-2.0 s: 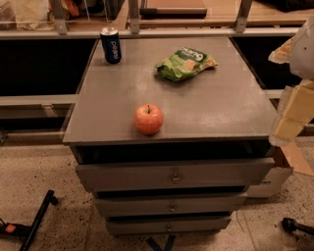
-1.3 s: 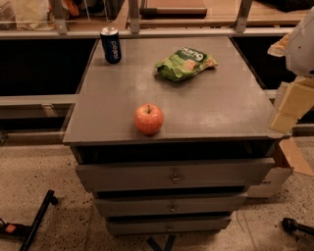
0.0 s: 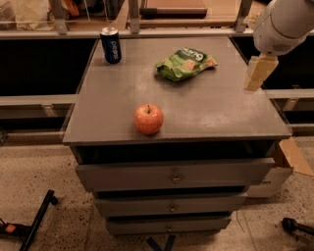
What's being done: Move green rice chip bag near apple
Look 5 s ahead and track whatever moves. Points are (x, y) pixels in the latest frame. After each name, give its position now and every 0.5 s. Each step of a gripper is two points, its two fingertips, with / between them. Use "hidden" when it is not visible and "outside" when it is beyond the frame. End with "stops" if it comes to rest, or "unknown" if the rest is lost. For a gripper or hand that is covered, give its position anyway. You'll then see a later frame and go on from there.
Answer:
robot gripper: (249, 91)/(245, 21) (237, 88)/(228, 23) (231, 84)/(216, 24) (227, 80)/(207, 25) (224, 76)/(198, 25) (219, 76)/(191, 26) (215, 77)/(187, 29) (212, 77)/(183, 31) (210, 78)/(177, 34) (206, 79)/(172, 39) (201, 80)/(170, 45)

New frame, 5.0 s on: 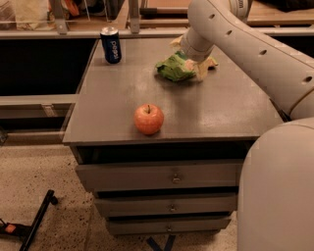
green rice chip bag: (185, 64) (183, 66) (181, 65) (183, 62) (188, 58) (190, 57) (184, 64) (173, 70) (162, 77) (152, 82) (145, 85)
robot gripper: (201, 80)/(170, 45) (190, 76)/(170, 55) (185, 74)/(172, 57) (183, 69)/(176, 55) (189, 60)/(182, 48) (189, 58)/(182, 46) (183, 65)/(176, 51) (171, 71)/(164, 58) (159, 78)/(152, 64) (149, 83)/(143, 69) (144, 86)/(137, 73)

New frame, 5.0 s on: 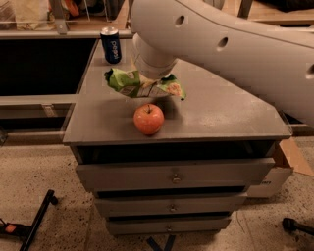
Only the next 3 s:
green rice chip bag: (145, 85) (142, 85) (140, 86) (138, 88) (137, 95) (141, 99) (141, 99)
red apple: (149, 119) (149, 119) (149, 119) (149, 119) (149, 119) (154, 125) (154, 125)
robot gripper: (144, 86)/(137, 73) (141, 87)/(135, 73) (139, 88)/(133, 74) (137, 90)/(128, 73) (138, 95)/(120, 68) (154, 106)/(111, 42) (161, 97)/(117, 32)

